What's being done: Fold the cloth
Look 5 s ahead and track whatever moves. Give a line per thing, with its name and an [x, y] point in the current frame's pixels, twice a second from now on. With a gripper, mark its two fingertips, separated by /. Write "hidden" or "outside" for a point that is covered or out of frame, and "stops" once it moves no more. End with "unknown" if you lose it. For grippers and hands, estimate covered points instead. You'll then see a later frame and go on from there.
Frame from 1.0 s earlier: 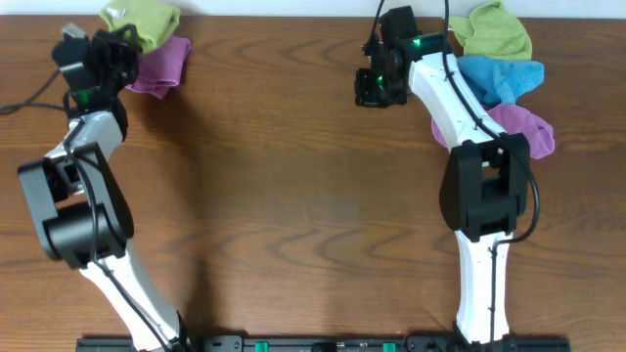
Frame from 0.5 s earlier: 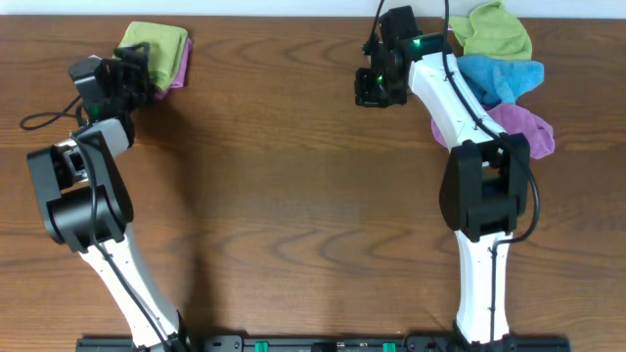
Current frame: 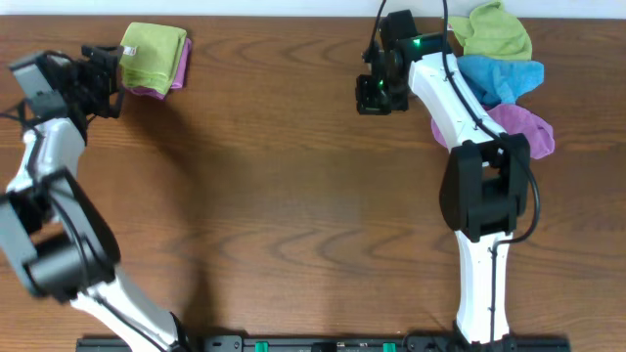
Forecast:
robot's left gripper: [122, 85]/[122, 46] [158, 127]/[210, 114] [216, 218]/[273, 233] [242, 224]/[297, 238] [242, 224]/[298, 237] [237, 224]/[291, 237] [201, 197]/[250, 199] [168, 206]/[216, 200] [146, 217]/[194, 207] [141, 217]/[190, 207] [139, 215]/[189, 206]
robot's right gripper: [362, 110]/[362, 110] [419, 103]/[422, 102] [465, 233]/[490, 225] [434, 267]/[488, 243] [431, 291]/[484, 271] [431, 298]/[483, 279] stops

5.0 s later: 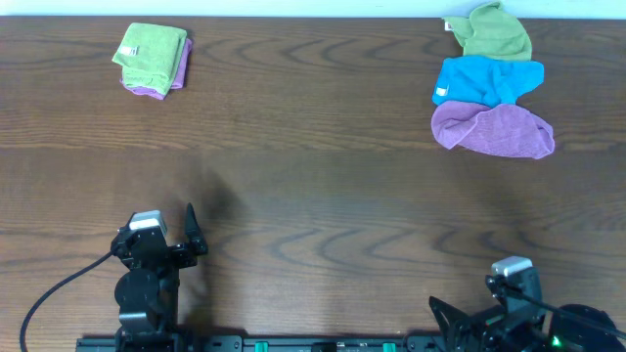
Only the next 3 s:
robot's right gripper: [431, 299]/[483, 280] [431, 299]/[483, 280] [444, 261]/[504, 240] [444, 239]/[502, 232] [427, 249]/[477, 242] stops

